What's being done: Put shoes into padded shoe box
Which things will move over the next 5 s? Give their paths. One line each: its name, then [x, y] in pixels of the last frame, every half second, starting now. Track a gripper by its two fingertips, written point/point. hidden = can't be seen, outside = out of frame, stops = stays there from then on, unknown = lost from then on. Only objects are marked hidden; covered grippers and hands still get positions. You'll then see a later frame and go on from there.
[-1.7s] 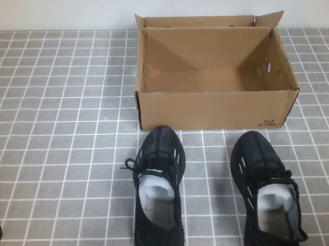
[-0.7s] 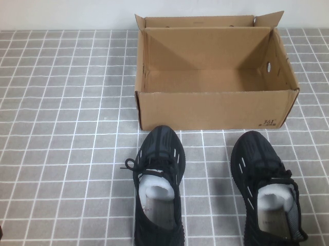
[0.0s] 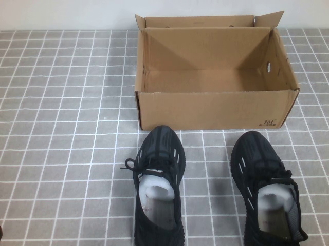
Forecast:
black knit sneaker: [267, 192] [267, 192] [267, 192] [267, 192] [267, 192] [267, 192] [268, 191] [268, 185] [254, 147] [230, 86] [207, 46]
robot's right gripper: outside outside outside outside [304, 173]/[306, 169] [279, 197]/[286, 173] [274, 185]/[276, 179] [282, 167]/[282, 166] [279, 86]/[279, 86] [249, 40]/[249, 40] [222, 14]/[222, 14]

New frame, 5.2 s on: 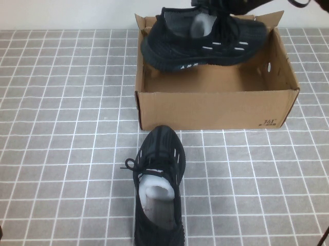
black knit sneaker: [202, 40] [203, 45] [197, 41] [195, 36] [196, 41] [196, 39] [207, 29] [206, 32] [206, 41] [206, 50] [207, 60]
robot's right gripper: [213, 11]/[213, 11] [214, 10]/[215, 10] [210, 7]/[211, 7] [203, 8]/[204, 8] [207, 10]/[208, 10] [205, 14]/[205, 15] outside [221, 1]/[221, 1] [219, 17]/[219, 18] [213, 32]/[213, 32] [208, 32]/[209, 32]

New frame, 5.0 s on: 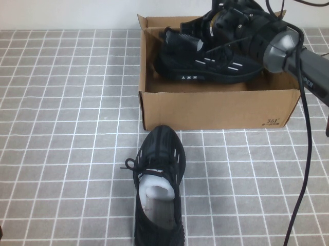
black knit sneaker: [207, 60] [207, 70] stops
robot's right gripper: [208, 32]/[209, 32] [204, 38]/[209, 38] [201, 2]/[210, 0] outside [327, 31]/[327, 31] outside outside outside outside stops

